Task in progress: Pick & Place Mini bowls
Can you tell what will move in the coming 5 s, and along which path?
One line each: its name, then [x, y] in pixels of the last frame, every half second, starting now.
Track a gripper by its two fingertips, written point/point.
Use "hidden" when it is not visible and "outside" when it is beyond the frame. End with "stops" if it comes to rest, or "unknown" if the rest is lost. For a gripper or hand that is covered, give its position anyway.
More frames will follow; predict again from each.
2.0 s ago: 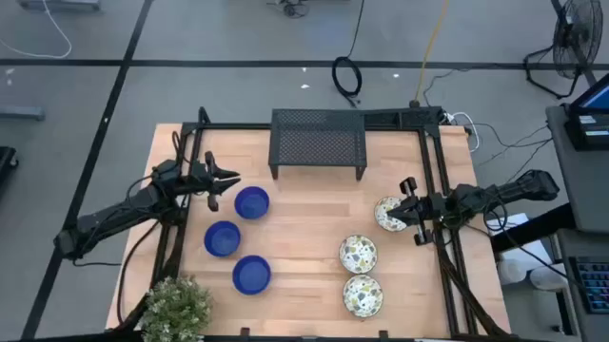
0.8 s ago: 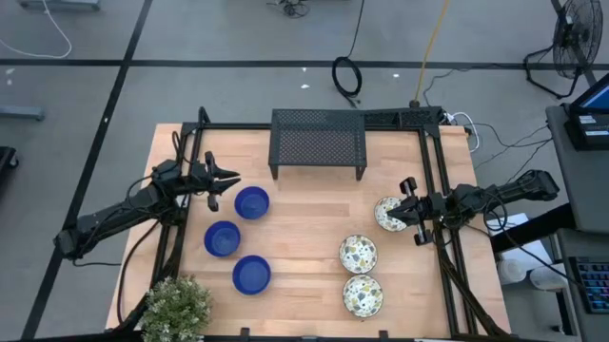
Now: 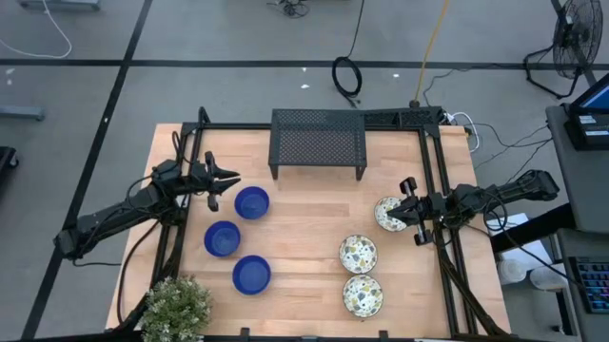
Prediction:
robot's right gripper: [388, 213]/[388, 213] [388, 213]/[388, 213] [385, 198]/[385, 198] [385, 189]/[385, 189] stops

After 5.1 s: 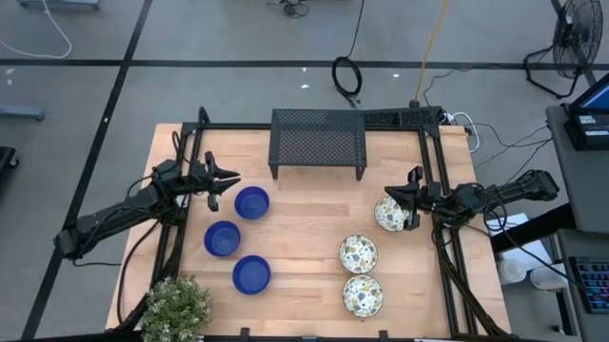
robot's right gripper: [385, 189]/[385, 189] [385, 189]/[385, 189] [385, 189]/[385, 189] [385, 189]/[385, 189] [385, 189]/[385, 189] [385, 189]/[385, 189] [385, 189]/[385, 189] [390, 185]/[390, 185] [384, 190]/[384, 190] [385, 187]/[385, 186] [363, 181]/[370, 168]

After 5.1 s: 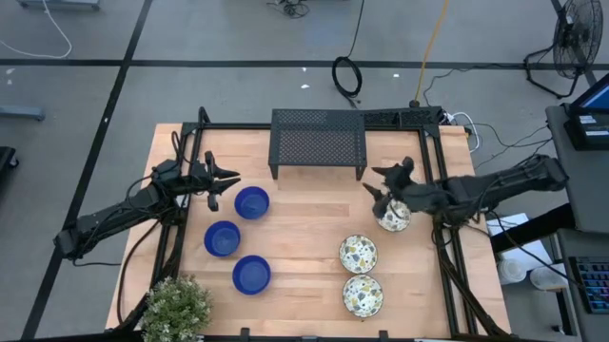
white speckled mini bowl: [392, 214] [392, 214] [392, 214] [392, 214] [393, 213] [393, 213] [394, 214] [394, 215] [388, 216] [382, 218] [374, 207]
robot's right gripper: [364, 179]/[373, 166] [394, 198]/[406, 192] [401, 210]/[413, 204] [391, 210]/[401, 204] [373, 210]/[380, 203] [383, 195]/[388, 185] [384, 202]/[388, 192] [384, 204]/[387, 196] [385, 203]/[385, 201] [384, 200]/[384, 200] [380, 190]/[381, 189]

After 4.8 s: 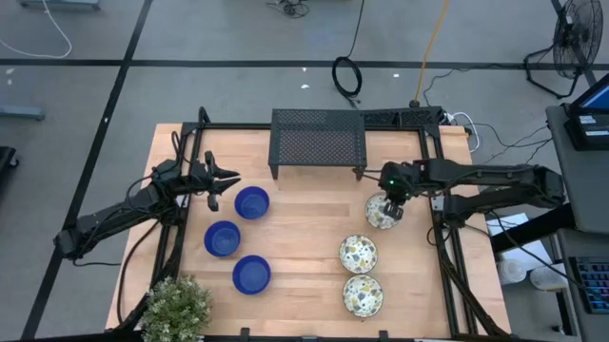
white speckled mini bowl: [383, 211] [362, 200] [343, 168] [345, 147] [348, 126] [350, 117] [351, 123] stops
robot's right gripper: [385, 193]/[386, 193] [367, 183]/[367, 182] [349, 150]/[349, 150] [332, 109]/[332, 109] [351, 104]/[351, 104] [361, 106]/[361, 106] [360, 113]/[360, 113] [359, 116]/[359, 116] [355, 114]/[359, 113] [359, 103]/[364, 100] [352, 135]/[354, 129]

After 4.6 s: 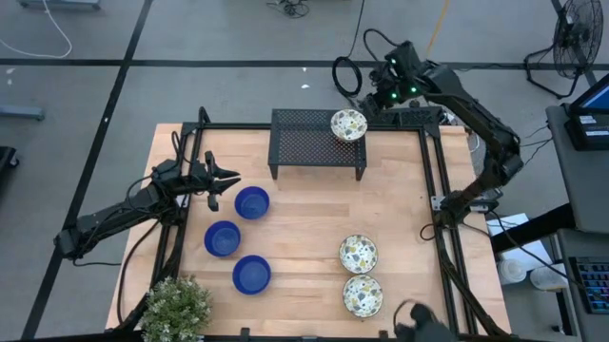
robot's right gripper: [360, 103]/[365, 100] [351, 146]/[352, 139] [351, 204]/[350, 194] [368, 230]/[369, 217] [357, 235]/[358, 223] [356, 243]/[356, 231] [358, 235]/[359, 223] [361, 239]/[362, 227] [360, 234]/[361, 225] [360, 231]/[361, 227] [360, 228]/[360, 228]

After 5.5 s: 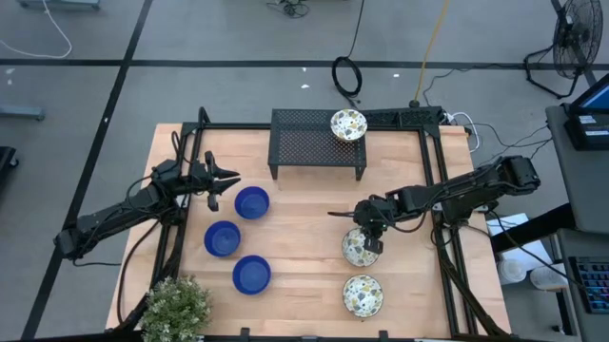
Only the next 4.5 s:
white speckled mini bowl: [361, 247] [361, 247] [363, 249] [360, 235] [347, 217] [331, 198] [323, 158] [316, 104] [322, 89] [340, 96]
robot's right gripper: [361, 228]/[361, 228] [361, 229]/[361, 228] [361, 229]/[361, 228] [360, 217]/[360, 217] [349, 202]/[350, 202] [336, 183]/[336, 183] [333, 139]/[333, 139] [335, 78]/[335, 78] [322, 61]/[322, 61] [350, 79]/[350, 79]

